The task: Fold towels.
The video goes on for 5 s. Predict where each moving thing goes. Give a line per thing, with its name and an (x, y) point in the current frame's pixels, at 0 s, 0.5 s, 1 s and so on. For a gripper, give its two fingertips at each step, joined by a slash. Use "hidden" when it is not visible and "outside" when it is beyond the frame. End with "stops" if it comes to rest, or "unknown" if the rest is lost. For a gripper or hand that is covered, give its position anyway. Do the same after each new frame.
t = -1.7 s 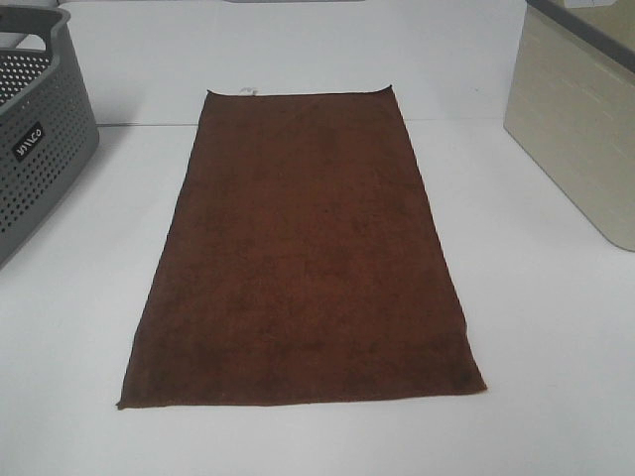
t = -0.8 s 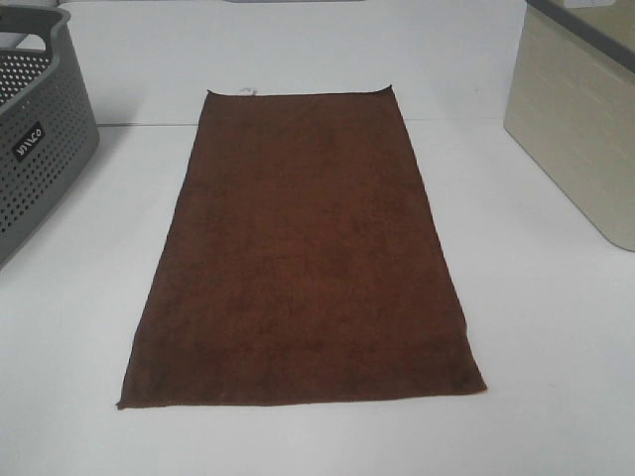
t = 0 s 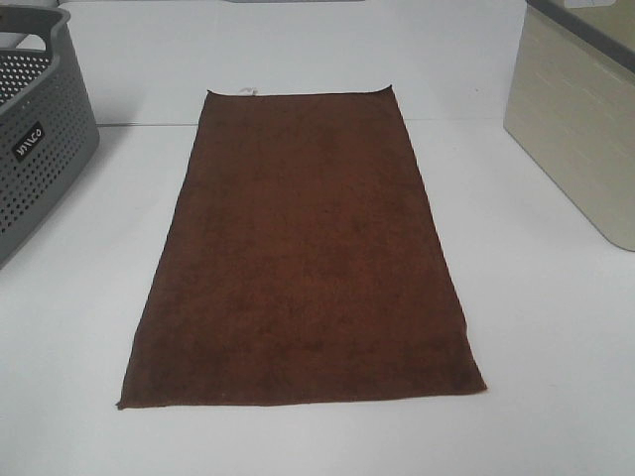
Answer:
brown towel: (302, 254) (302, 254) (302, 254) (302, 254) (302, 254) (302, 254) (302, 254) (302, 254) (303, 254) (304, 255) (303, 284)
left gripper: outside outside outside outside outside (106, 316)/(56, 347) (131, 334)/(83, 366) (177, 335)/(133, 363) (183, 338)/(168, 350) (170, 333)/(166, 341) (139, 373)/(135, 384)
right gripper: outside outside outside outside (600, 293)/(633, 322) (541, 301)/(593, 329) (467, 311)/(527, 340) (436, 316)/(485, 343) (430, 335)/(447, 348) (439, 337)/(443, 344) (466, 365)/(470, 374)

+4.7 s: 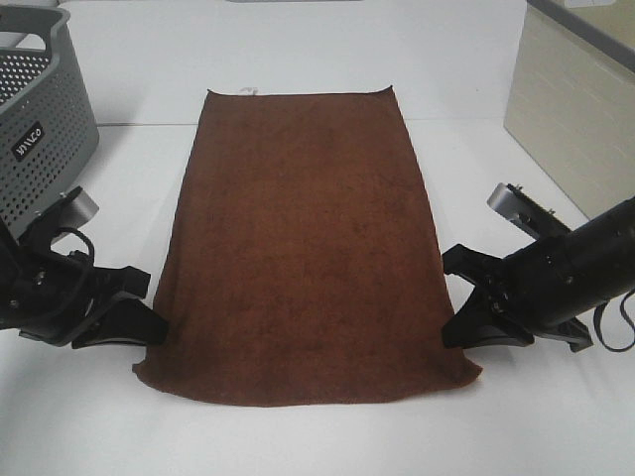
brown towel: (304, 255) (302, 297) (298, 316) (298, 281) (297, 247) (296, 213) (296, 201) stops
left gripper: (167, 329)/(163, 338) (125, 400)/(121, 410) (96, 437)/(93, 445) (109, 325)/(106, 336) (145, 233)/(142, 242) (181, 141)/(177, 148) (190, 123)/(185, 129) (194, 127)/(183, 135) (213, 149)/(178, 161) (228, 172)/(173, 190) (225, 191)/(171, 213)
right gripper: (443, 335)/(446, 342) (476, 389)/(480, 400) (490, 426)/(494, 440) (468, 321)/(472, 332) (434, 228)/(438, 236) (400, 134)/(405, 139) (392, 117)/(397, 121) (390, 120)/(400, 126) (386, 129)/(415, 143) (387, 142)/(431, 161) (396, 166)/(440, 186)

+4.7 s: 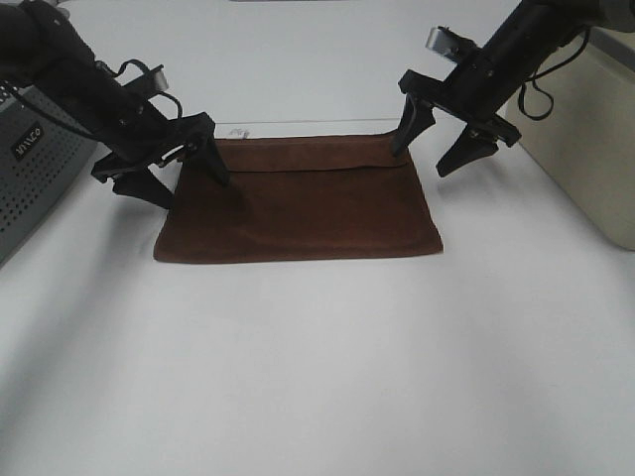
brown towel: (298, 200) (298, 200) (298, 200) (298, 200) (298, 203) (290, 240) (285, 253) (286, 225) (288, 216) stops
left gripper: (227, 183)/(173, 207) (224, 198)/(170, 217) (221, 212)/(167, 227) (214, 226)/(172, 234) (198, 230)/(184, 233) (160, 279)/(153, 282) (143, 280)/(136, 284) (156, 216)/(149, 220) (174, 193)/(165, 199) (192, 197)/(152, 210) (196, 200)/(144, 217)
right gripper: (395, 154)/(440, 175) (396, 177)/(440, 197) (397, 200)/(440, 219) (394, 216)/(434, 231) (405, 228)/(420, 232) (429, 271)/(436, 274) (439, 277)/(445, 280) (425, 216)/(431, 219) (411, 192)/(417, 195) (391, 199)/(433, 216) (381, 197)/(444, 223)

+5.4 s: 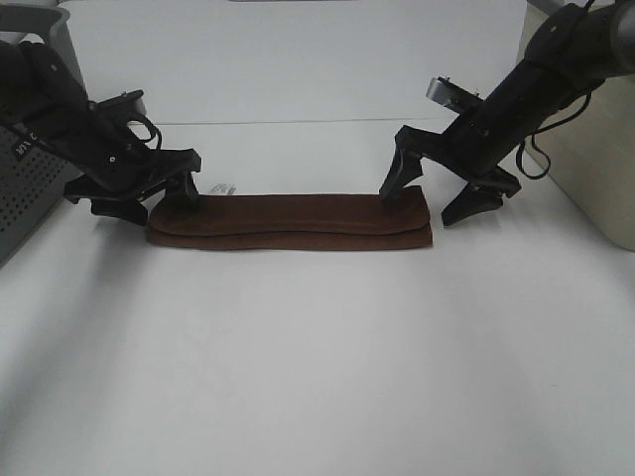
brown towel: (290, 221) (284, 221) (248, 215) (263, 215) (277, 214) (290, 214) (296, 215) (296, 215) (299, 217) (305, 218) (305, 219)
left gripper: (195, 206)/(147, 223) (176, 211)/(168, 215) (137, 178)/(130, 181) (209, 170)/(189, 176) (282, 161)/(248, 170) (340, 139)/(291, 150) (301, 94)/(241, 100) (219, 90)/(159, 94) (212, 88)/(152, 89) (195, 77)/(132, 74) (114, 63)/(38, 51)
right gripper: (381, 197)/(444, 223) (381, 197)/(445, 223) (383, 190)/(446, 214) (383, 194)/(446, 218) (383, 197)/(446, 223) (380, 195)/(442, 223) (329, 155)/(388, 195) (251, 116)/(304, 169) (270, 157)/(321, 201) (323, 169)/(377, 201) (373, 133)/(441, 155)

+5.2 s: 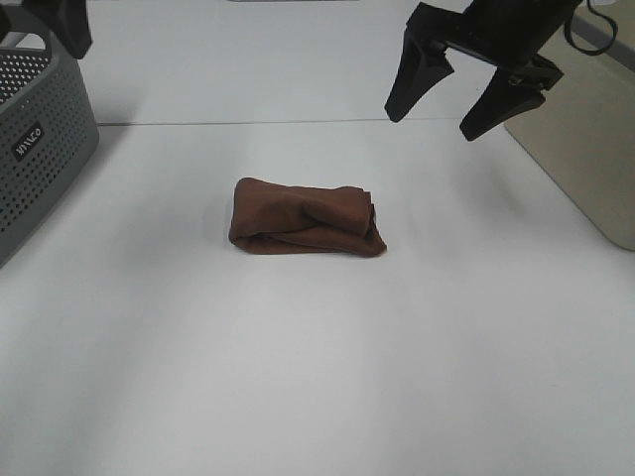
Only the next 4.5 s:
right gripper: (393, 119)/(466, 137) (466, 168)/(549, 183) (607, 339)/(633, 377) outside outside outside outside outside outside outside

